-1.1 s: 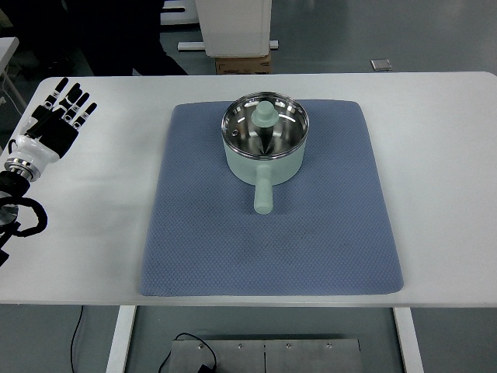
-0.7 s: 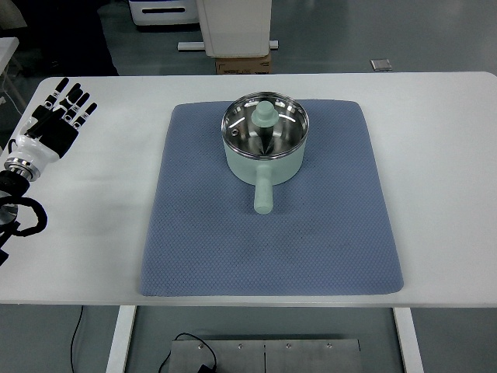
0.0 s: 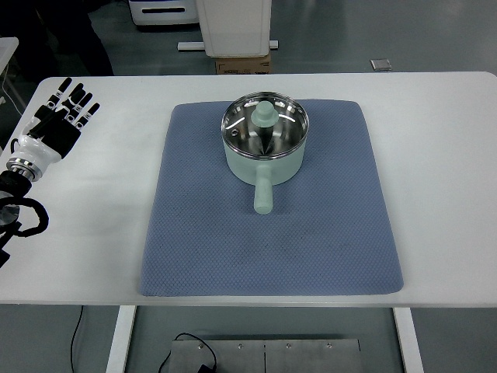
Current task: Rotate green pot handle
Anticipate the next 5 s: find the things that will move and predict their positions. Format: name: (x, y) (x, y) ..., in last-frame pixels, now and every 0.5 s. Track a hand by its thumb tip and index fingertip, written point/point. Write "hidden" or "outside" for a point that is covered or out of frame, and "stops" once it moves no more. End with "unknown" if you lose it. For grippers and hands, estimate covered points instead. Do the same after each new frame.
green pot with glass lid: (265, 143) (265, 143) (265, 143) (265, 143) (265, 143) (265, 143) (265, 143) (263, 143) (261, 143) (256, 142) (254, 142)
black and white robot hand: (83, 91)/(70, 78) (90, 85)/(78, 73) (165, 11)/(182, 10) (289, 107)/(322, 37) (327, 193)/(375, 135) (304, 229)/(351, 180) (291, 242)/(337, 195) (271, 239)/(316, 196) (237, 242)/(285, 200) (206, 230)/(254, 189) (178, 219)/(225, 177)

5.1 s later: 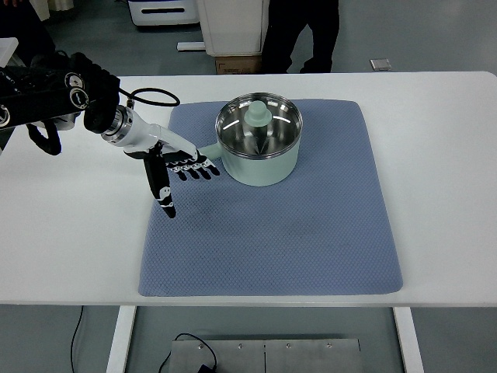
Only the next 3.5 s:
black and white robot hand: (172, 217)/(219, 174) (153, 210)/(198, 166) (137, 201)/(180, 158) (139, 146)/(174, 94) outside outside outside (16, 92)/(13, 65)

